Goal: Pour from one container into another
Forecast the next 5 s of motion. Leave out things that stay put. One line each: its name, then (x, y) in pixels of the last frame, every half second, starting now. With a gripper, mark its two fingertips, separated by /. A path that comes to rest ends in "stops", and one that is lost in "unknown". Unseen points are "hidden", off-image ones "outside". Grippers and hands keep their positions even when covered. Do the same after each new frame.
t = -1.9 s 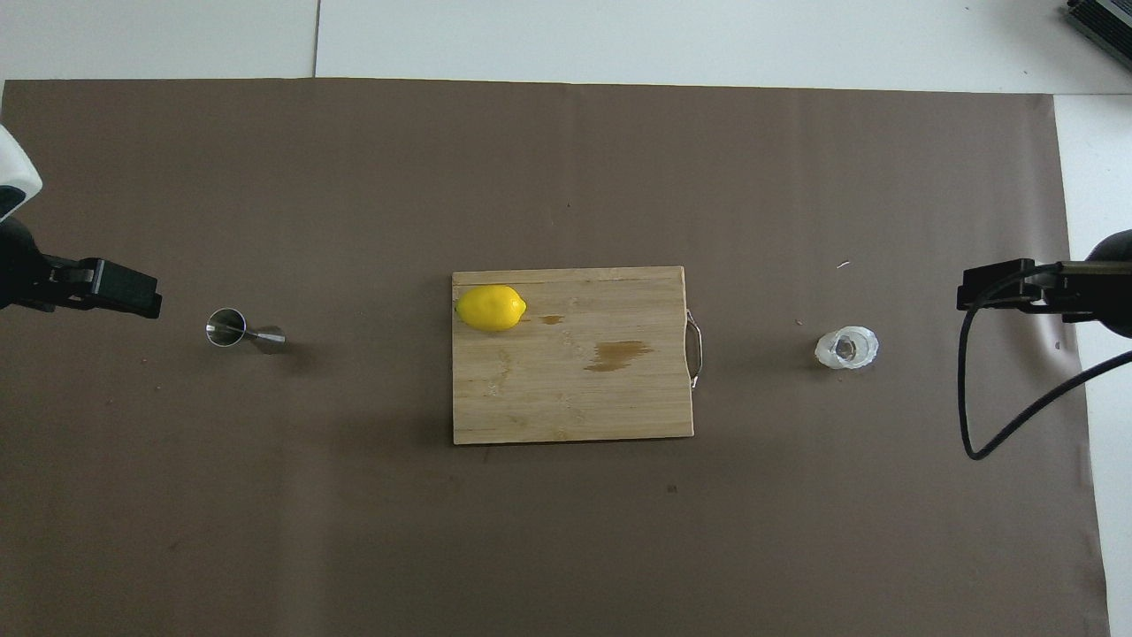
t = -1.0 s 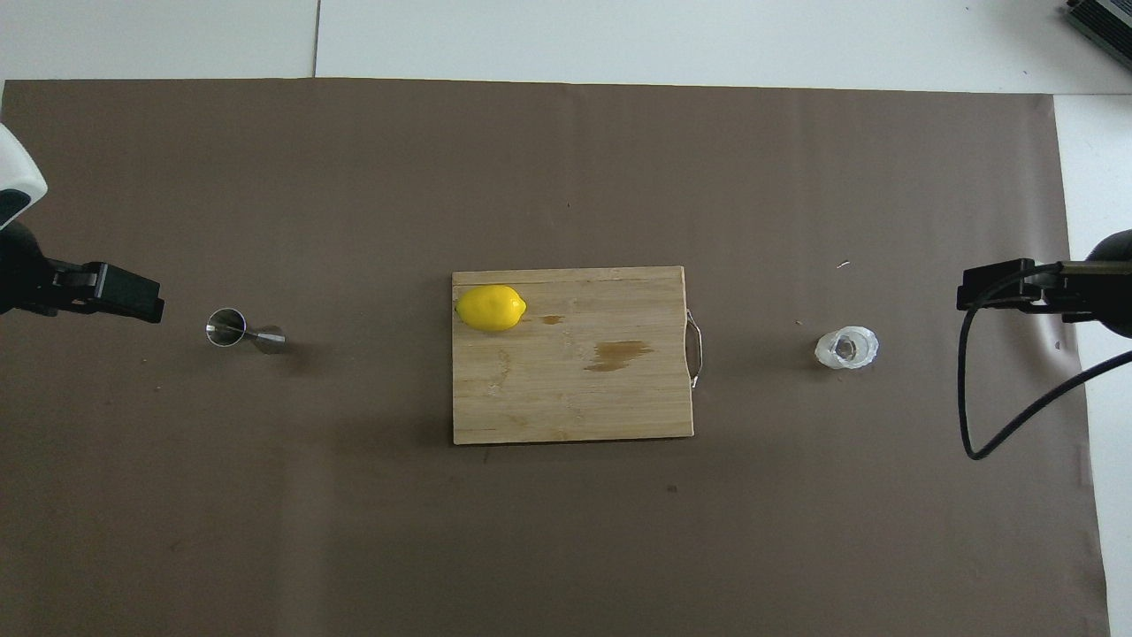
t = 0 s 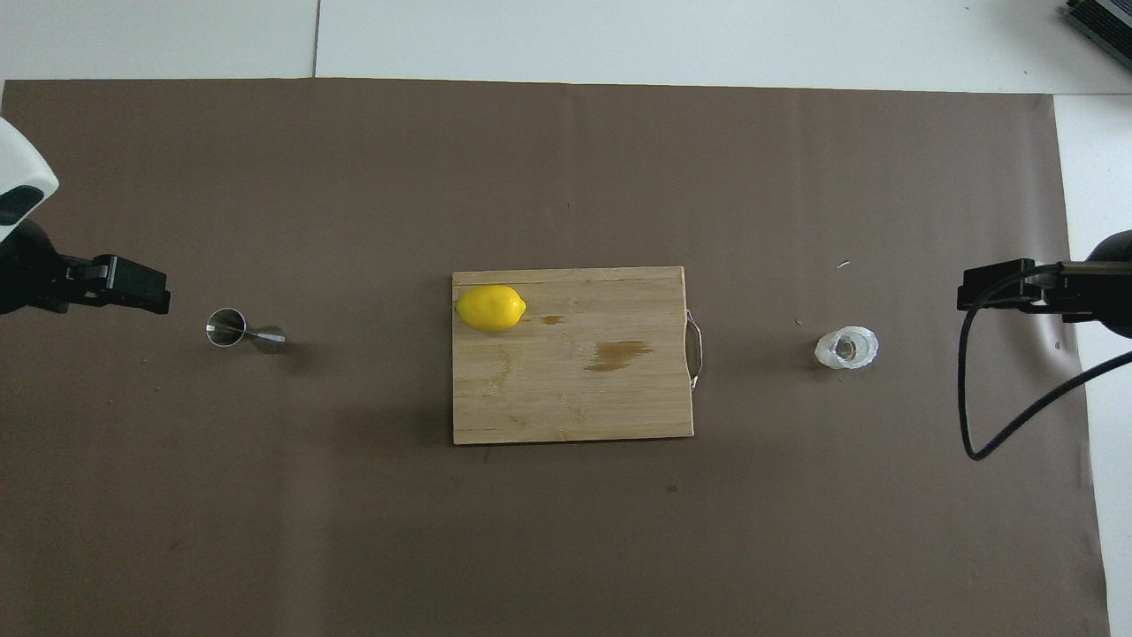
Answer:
robot's left gripper: (159, 301)/(64, 301) (176, 295)/(105, 318) (180, 292)/(132, 347) (189, 306)/(157, 376) (193, 302)/(173, 374) (210, 287)/(199, 358) (223, 292)/(213, 361) (240, 304)/(230, 371) (233, 304)/(224, 372) (238, 302)/(229, 367) (241, 306)/(234, 364)

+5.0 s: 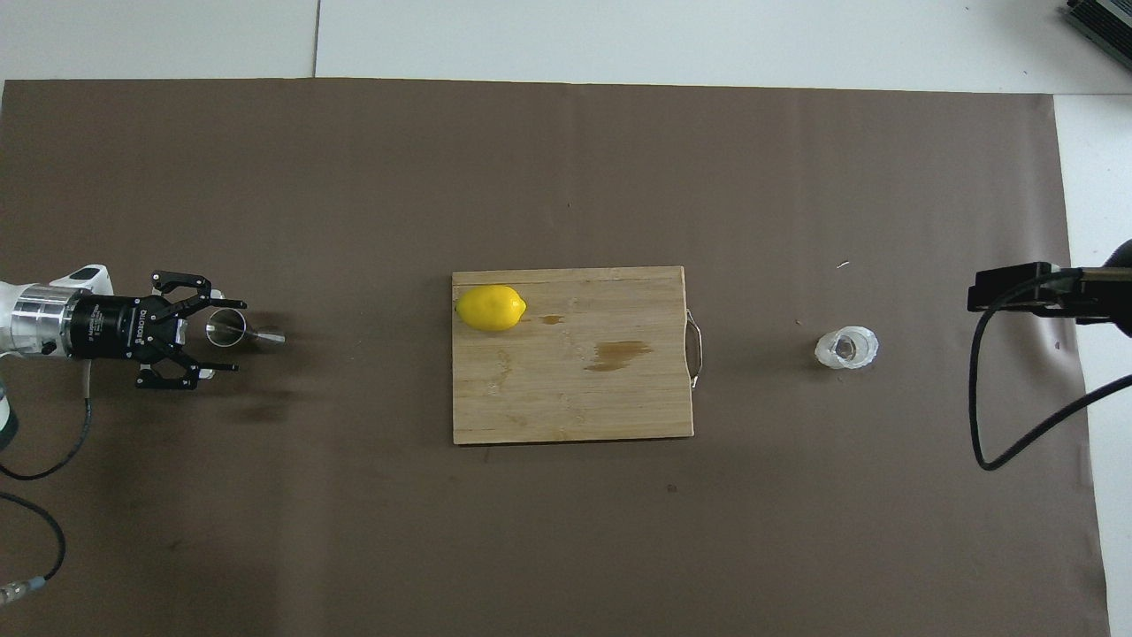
steel jigger: (244, 331) (244, 331) (244, 334) (260, 322) (341, 295) (471, 276) (589, 300) (618, 328) (613, 344) (608, 349) (607, 350)
robot's left gripper: (241, 306)/(234, 364) (239, 310)/(233, 360) (241, 317)/(236, 354) (253, 304)/(249, 342) (324, 275)/(317, 317) (475, 246)/(476, 289) (600, 269)/(612, 307) (625, 309)/(640, 344) (615, 322)/(629, 357) (611, 327)/(624, 363) (599, 307)/(621, 374)

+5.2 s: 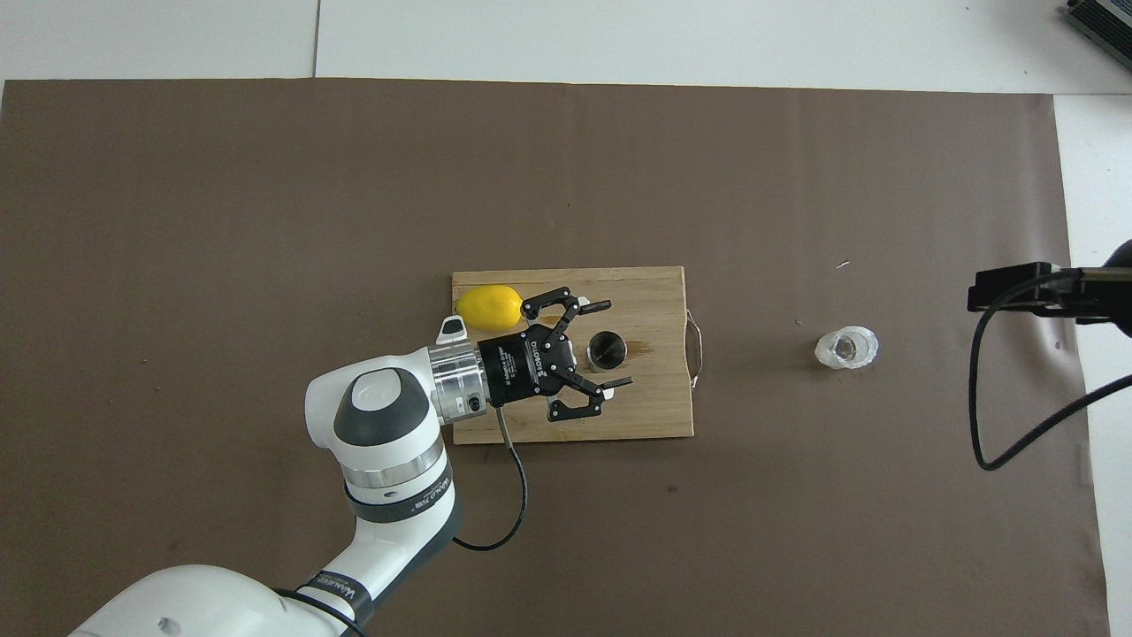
small clear glass: (847, 349) (847, 349) (847, 349) (847, 349) (847, 349) (847, 349) (847, 349) (847, 349) (846, 345) (844, 333) (814, 313)
robot's left gripper: (609, 302)/(629, 372) (567, 273)/(572, 351) (504, 271)/(473, 337) (427, 254)/(363, 282) (296, 259)/(212, 272) (180, 293)/(81, 310) (172, 298)/(71, 313) (177, 312)/(77, 324) (148, 310)/(49, 326) (111, 308)/(11, 329) (120, 309)/(21, 329)
robot's right gripper: (1079, 310)/(977, 299) (1079, 310)/(977, 299) (1079, 310)/(977, 299) (1080, 310)/(978, 299) (1080, 323)/(979, 326) (987, 300)/(928, 360) (893, 315)/(889, 386) (881, 303)/(890, 366) (849, 307)/(858, 368) (838, 311)/(844, 358) (823, 292)/(824, 326)

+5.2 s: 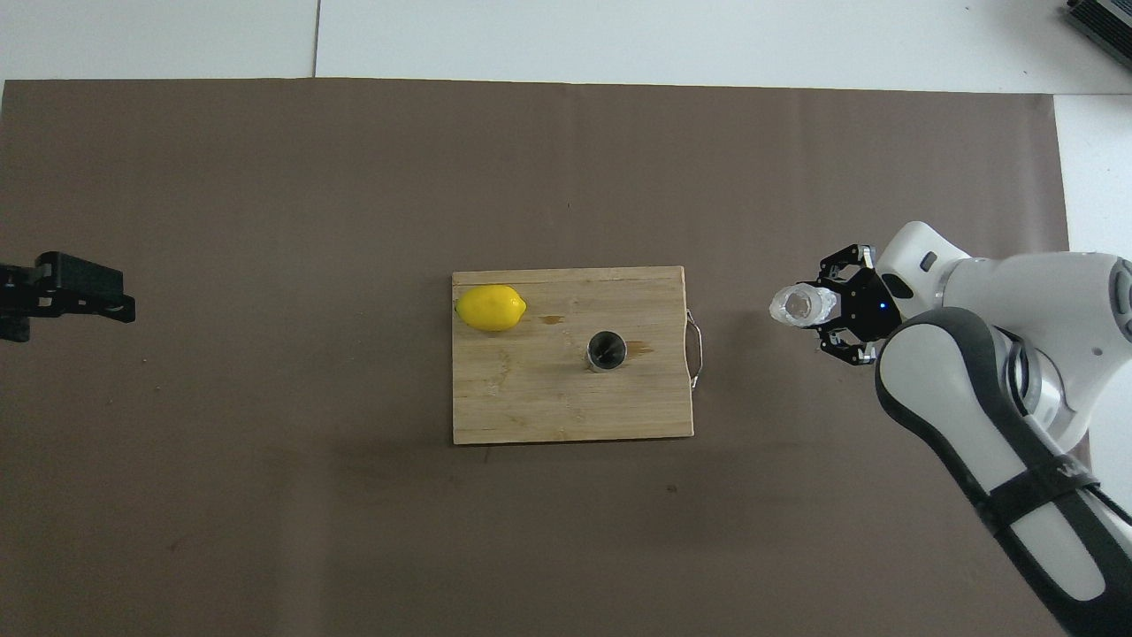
small clear glass: (803, 306) (741, 305) (704, 310) hidden (679, 322) (668, 323) (652, 327) (647, 328) (642, 333) (634, 341) (647, 338)
robot's left gripper: (122, 309)/(22, 329) (121, 307)/(21, 327) (131, 310)/(31, 318) (137, 323)/(34, 327) (151, 318)/(46, 331) (140, 320)/(35, 329) stops
robot's right gripper: (801, 287)/(802, 322) (742, 283)/(740, 319) (684, 300)/(683, 338) (655, 321)/(660, 359) (665, 305)/(671, 343) (667, 298)/(676, 336) (643, 302)/(655, 339) (639, 304)/(652, 340) (634, 310)/(648, 345) (628, 317)/(643, 352) (639, 310)/(652, 346)

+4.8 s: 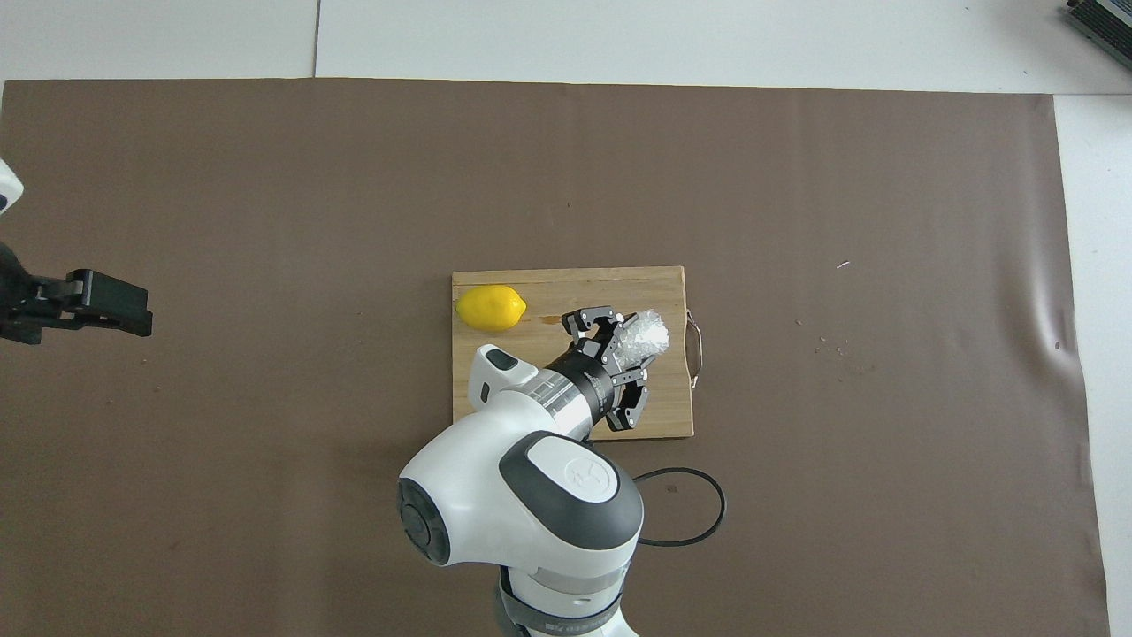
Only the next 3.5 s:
small clear glass: (635, 341) (661, 335) hidden (751, 333) (834, 352) (844, 347) stops
robot's right gripper: (630, 317)/(644, 351) (654, 310)/(662, 348) (687, 320)/(692, 358) (755, 303)/(761, 336) (830, 335)/(837, 367) (887, 300)/(893, 366) (973, 254)/(948, 325) (998, 240)/(917, 281)

